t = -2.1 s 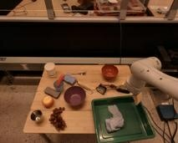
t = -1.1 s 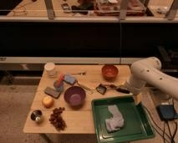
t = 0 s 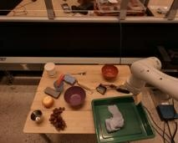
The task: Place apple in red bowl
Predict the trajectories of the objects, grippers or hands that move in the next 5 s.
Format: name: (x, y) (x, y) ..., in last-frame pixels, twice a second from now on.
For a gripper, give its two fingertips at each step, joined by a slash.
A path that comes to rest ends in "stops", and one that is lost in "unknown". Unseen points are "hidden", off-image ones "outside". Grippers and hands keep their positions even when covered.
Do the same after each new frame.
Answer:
robot's right gripper: (134, 102)/(117, 88) (134, 102)/(117, 88) (133, 102)/(117, 87) (118, 95)/(101, 83) (97, 90)/(79, 80) (80, 90)/(61, 80) (80, 90)/(61, 80) (79, 90)/(61, 80) (79, 90)/(61, 80) (77, 89)/(58, 81) (69, 89)/(49, 82)

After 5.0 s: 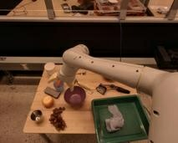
yellow-orange apple: (48, 102) (48, 102) (48, 102) (48, 102) (48, 102) (48, 102) (48, 102) (47, 102) (49, 95) (52, 88) (60, 72)
robot's right gripper: (69, 89)/(49, 82) (67, 94)/(46, 90) (60, 96)/(38, 95) (55, 96)/(34, 97) (53, 98)/(33, 98) (53, 99)/(34, 100) (54, 101)/(36, 101) (49, 102)/(41, 102) (46, 101)/(45, 101) (48, 89)/(47, 89) (57, 73)/(55, 73)

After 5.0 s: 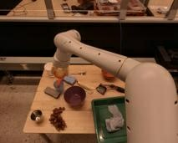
yellow-orange apple: (60, 72) (60, 72) (61, 70) (77, 67) (95, 69) (96, 69) (99, 67) (105, 63) (108, 61) (108, 62) (110, 64)
robot's right gripper: (57, 73)/(55, 73) (57, 74)/(55, 73) (58, 71)/(57, 71) (73, 68)/(72, 67) (92, 68)/(90, 68) (92, 69)/(91, 68) (96, 67)/(95, 66) (101, 63)/(101, 62) (106, 60)/(105, 60) (105, 62)/(105, 61) (109, 66)/(104, 62)

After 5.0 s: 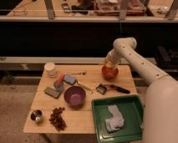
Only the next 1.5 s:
yellow-orange apple: (110, 64) (110, 66) (111, 69) (112, 71)
robot's right gripper: (109, 66)/(104, 62) (112, 71)/(101, 61) (113, 69)/(101, 58) (116, 67)/(104, 56)

